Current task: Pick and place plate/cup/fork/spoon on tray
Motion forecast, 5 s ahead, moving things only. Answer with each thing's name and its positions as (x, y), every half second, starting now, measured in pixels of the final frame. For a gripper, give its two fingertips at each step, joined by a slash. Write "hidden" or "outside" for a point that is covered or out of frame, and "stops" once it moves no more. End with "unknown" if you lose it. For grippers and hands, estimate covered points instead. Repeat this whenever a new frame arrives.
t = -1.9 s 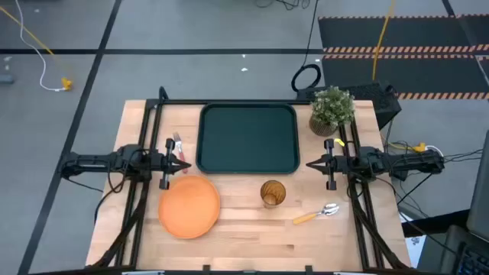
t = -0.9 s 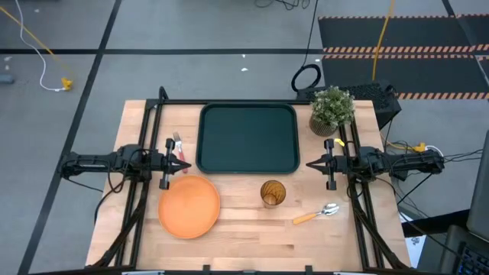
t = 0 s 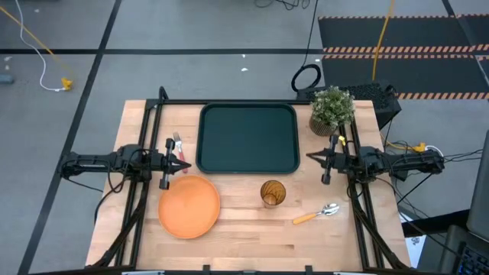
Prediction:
robot's left gripper: (191, 166)/(191, 166) (191, 166)/(191, 166) (191, 166)/(191, 166) (191, 166)/(191, 166) (191, 166)/(191, 166) (191, 166)/(191, 166) (191, 166)/(191, 166) (191, 166)/(191, 166) (191, 166)/(191, 166) (186, 163)/(186, 164) (190, 155)/(190, 155)
robot's right gripper: (306, 156)/(306, 156) (306, 153)/(306, 153) (317, 144)/(317, 144) (335, 136)/(335, 136) (329, 127)/(329, 127) (316, 121)/(316, 121) (281, 145)/(281, 145) (278, 186)/(278, 186) (278, 207)/(276, 199) (284, 207)/(281, 195) (286, 207)/(282, 197)

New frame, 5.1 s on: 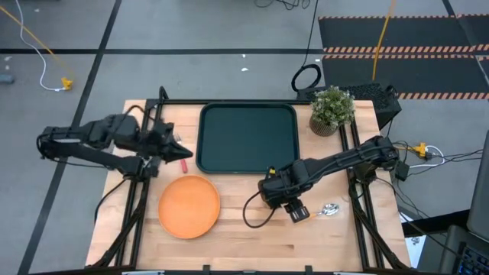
amber glass cup: (273, 194) (273, 194) (273, 194) (277, 185) (284, 166) (281, 139) (272, 110) (283, 105) (283, 102) (284, 106) (285, 106)
robot's left gripper: (195, 154)/(195, 154) (211, 155)/(211, 155) (213, 163)/(213, 163) (215, 158)/(215, 158) (225, 149)/(225, 149) (227, 147)/(227, 147) (221, 132)/(221, 132) (207, 139)/(208, 140) (205, 140)/(206, 140) (205, 137)/(206, 137) (200, 138)/(201, 139)
robot's right gripper: (287, 207)/(282, 197) (284, 203)/(280, 197) (280, 199)/(279, 198) (285, 191)/(285, 191) (297, 173)/(297, 173) (293, 148)/(293, 148) (280, 116)/(280, 116) (284, 105)/(284, 105) (281, 102)/(281, 102) (282, 108)/(282, 108) (282, 109)/(283, 107)

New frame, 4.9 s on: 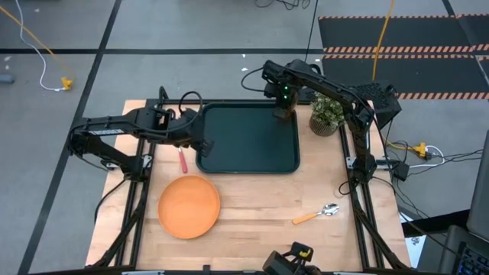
orange plate: (189, 206) (189, 206) (189, 206) (189, 206) (188, 206) (196, 207) (206, 205) (225, 164) (240, 132) (254, 132) (258, 134)
robot's left gripper: (203, 137)/(204, 138) (191, 145)/(193, 147) (176, 174)/(179, 176) (169, 177)/(175, 183) (169, 180)/(175, 185) (176, 188)/(176, 189) (183, 185)/(184, 185) (199, 151)/(199, 152) (211, 119)/(211, 120) (227, 126)/(227, 126) (232, 133)/(232, 133)
robot's right gripper: (282, 108)/(282, 107) (280, 103)/(282, 98) (280, 86)/(285, 80) (280, 90)/(283, 83) (277, 95)/(280, 88) (277, 95)/(280, 88) (279, 97)/(282, 90) (282, 94)/(286, 87) (296, 88)/(301, 81) (302, 87)/(306, 80) (303, 87)/(307, 79)

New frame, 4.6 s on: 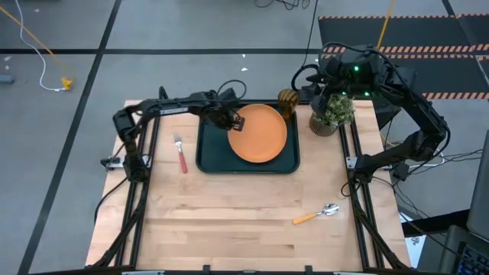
robot's left gripper: (231, 129)/(231, 129) (232, 132)/(232, 132) (229, 130)/(232, 130) (224, 128)/(228, 129) (228, 130)/(232, 131) (232, 136)/(236, 137) (227, 140)/(231, 141) (197, 147)/(202, 147) (184, 155)/(190, 155) (179, 153)/(186, 152) (177, 152)/(184, 149)

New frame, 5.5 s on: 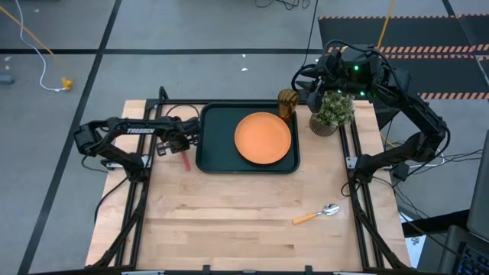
pink-handled fork: (183, 151) (185, 144) (199, 121) (216, 124) (227, 134) (230, 139) stops
robot's left gripper: (180, 151)/(182, 150) (185, 140)/(186, 140) (198, 116)/(199, 115) (220, 112)/(221, 112) (227, 131)/(228, 131) (229, 137)/(231, 137) (228, 135)/(230, 134) (230, 137)/(232, 137) (228, 137)/(234, 136) (224, 125)/(231, 124) (218, 112)/(225, 113)
robot's right gripper: (296, 81)/(300, 74) (296, 81)/(300, 73) (296, 81)/(300, 73) (297, 81)/(301, 73) (301, 80)/(305, 72) (301, 80)/(306, 72) (301, 80)/(306, 72) (301, 80)/(306, 71) (301, 80)/(306, 71) (302, 80)/(306, 73) (318, 116)/(324, 116)

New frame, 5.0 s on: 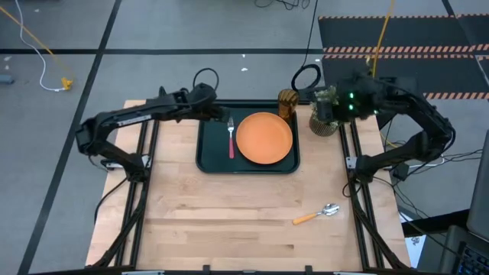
yellow-handled spoon: (316, 214) (316, 214) (316, 214) (316, 214) (316, 214) (316, 213) (312, 208) (307, 201) (305, 197) stops
robot's left gripper: (218, 112)/(225, 113) (214, 119)/(220, 122) (215, 121)/(221, 124) (216, 122)/(221, 126) (216, 122)/(221, 126) (216, 122)/(221, 126) (216, 122)/(221, 125) (216, 122)/(221, 125) (217, 125)/(223, 129) stops
robot's right gripper: (318, 116)/(324, 116) (297, 162)/(304, 164) (300, 202)/(307, 205) (312, 212)/(319, 214) (313, 213)/(320, 214) (312, 215)/(319, 216) (307, 204)/(313, 205) (303, 199)/(309, 201) (299, 197)/(305, 200) (298, 193)/(304, 196) (301, 191)/(307, 193)

